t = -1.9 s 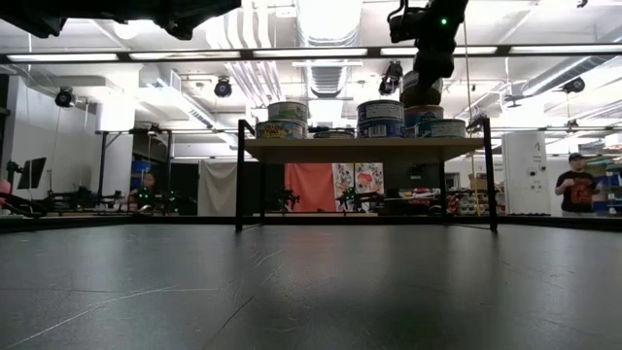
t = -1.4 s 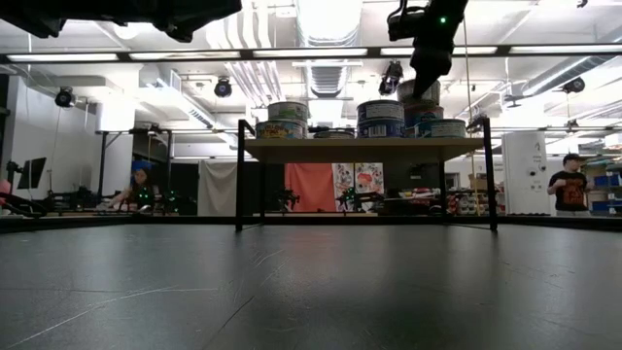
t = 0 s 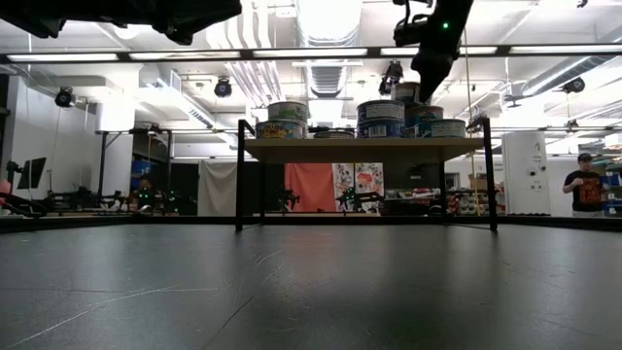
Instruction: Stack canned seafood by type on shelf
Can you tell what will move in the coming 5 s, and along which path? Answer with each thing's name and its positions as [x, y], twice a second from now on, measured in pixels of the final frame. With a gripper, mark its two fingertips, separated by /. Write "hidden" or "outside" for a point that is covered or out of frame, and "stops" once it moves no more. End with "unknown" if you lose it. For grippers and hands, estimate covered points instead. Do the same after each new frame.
pink-labeled seafood can: [411, 95] [395, 107] [380, 119] [367, 128] stops
left gripper: [242, 11]/[224, 8] [243, 13]/[227, 8] [244, 16]/[229, 9] [244, 18]/[230, 10] [237, 18]/[224, 11] [227, 18]/[214, 11] stops
right gripper: [422, 102]/[427, 95] [404, 90]/[412, 86] [387, 77]/[397, 77] [370, 74]/[383, 76] [354, 106]/[369, 106] [355, 119]/[373, 119] [358, 122]/[374, 122] [361, 119]/[370, 119] [358, 108]/[363, 108] [356, 102]/[363, 100] [354, 108]/[367, 106]

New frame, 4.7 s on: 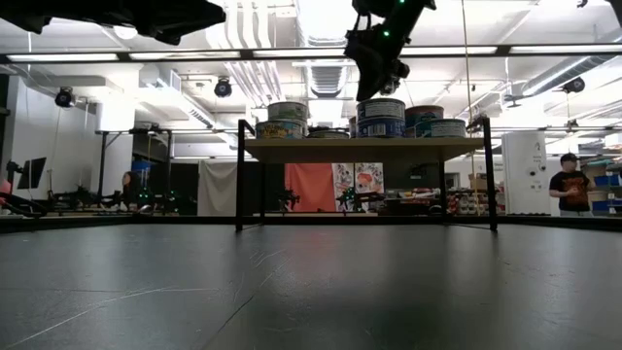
left gripper: [225, 18]/[212, 11] [226, 17]/[212, 9] [226, 15]/[213, 8] [226, 15]/[213, 8] [226, 15]/[213, 8] [226, 15]/[213, 8] [243, 9]/[232, 5] [260, 2]/[251, 1] [304, 23]/[303, 15] [337, 63]/[343, 56] [349, 94]/[359, 87]
right gripper: [357, 101]/[365, 99] [352, 113]/[367, 111] [347, 124]/[369, 122] [351, 123]/[368, 122] [352, 122]/[365, 121] [355, 119]/[362, 118] [368, 88]/[374, 88] [381, 57]/[386, 58] [392, 46]/[396, 49] [405, 43]/[408, 47] [409, 47]/[412, 52]

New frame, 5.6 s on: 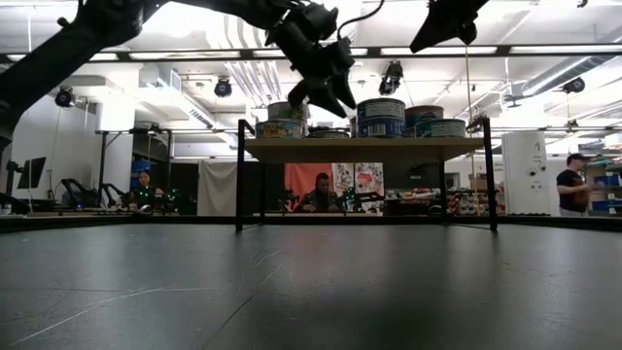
left gripper: [345, 117]/[355, 109] [355, 116]/[364, 109] [356, 119]/[363, 114] [357, 122]/[363, 118] [357, 120]/[361, 116] [356, 118]/[360, 114] [356, 115]/[360, 111] [357, 110]/[361, 107] [358, 108]/[362, 105] [356, 109]/[360, 106] [355, 117]/[360, 113]
right gripper: [410, 49]/[413, 53] [410, 50]/[413, 54] [411, 53]/[414, 58] [411, 56]/[414, 61] [411, 56]/[414, 61] [411, 56]/[414, 61] [409, 57]/[412, 61] [401, 62]/[404, 66] [390, 76]/[394, 80] [383, 88]/[388, 92] [380, 92]/[386, 98]

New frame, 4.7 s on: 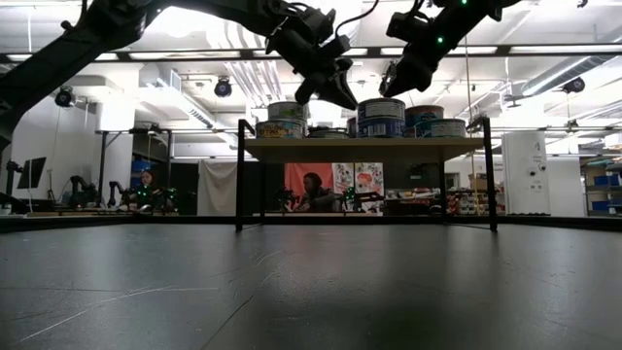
left gripper: [356, 110]/[360, 106] [354, 122]/[360, 118] [355, 122]/[360, 118] [355, 119]/[359, 116] [355, 114]/[359, 111] [351, 103]/[354, 100] [339, 103]/[343, 100] [336, 118]/[340, 115] [339, 123]/[343, 120] [342, 122]/[346, 120] [345, 125]/[349, 122]
right gripper: [380, 92]/[386, 97] [380, 92]/[386, 98] [380, 93]/[386, 99] [379, 94]/[385, 101] [376, 97]/[382, 104] [375, 93]/[381, 99] [378, 87]/[383, 93] [378, 100]/[385, 108] [378, 109]/[385, 116] [379, 115]/[385, 121] [380, 119]/[386, 124]

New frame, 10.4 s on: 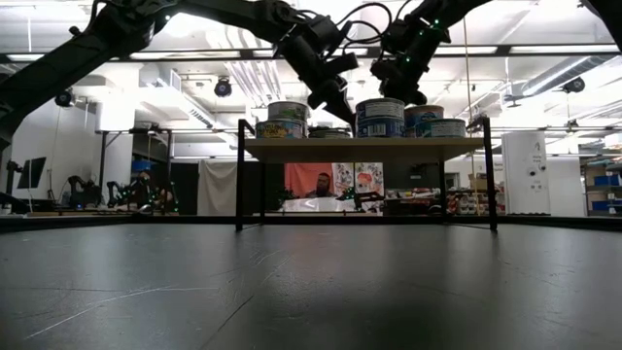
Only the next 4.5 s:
pink-labeled seafood can: [371, 123] [372, 122] [373, 120] [375, 111] [380, 104] [386, 97] [393, 90] [400, 86] [405, 83] [408, 84]
left gripper: [356, 125]/[360, 122] [357, 123]/[361, 121] [358, 122]/[362, 119] [359, 115]/[363, 112] [363, 109]/[367, 105] [369, 102]/[374, 99] [376, 95]/[381, 92] [383, 90]/[388, 86] [388, 84]/[393, 80] [393, 83]/[397, 79]
right gripper: [382, 113]/[388, 119] [383, 112]/[389, 118] [383, 110]/[389, 116] [384, 104]/[390, 110] [388, 98]/[394, 104] [393, 91]/[398, 97] [399, 83]/[405, 88] [406, 79]/[412, 83] [413, 76]/[419, 81] [419, 77]/[425, 82]

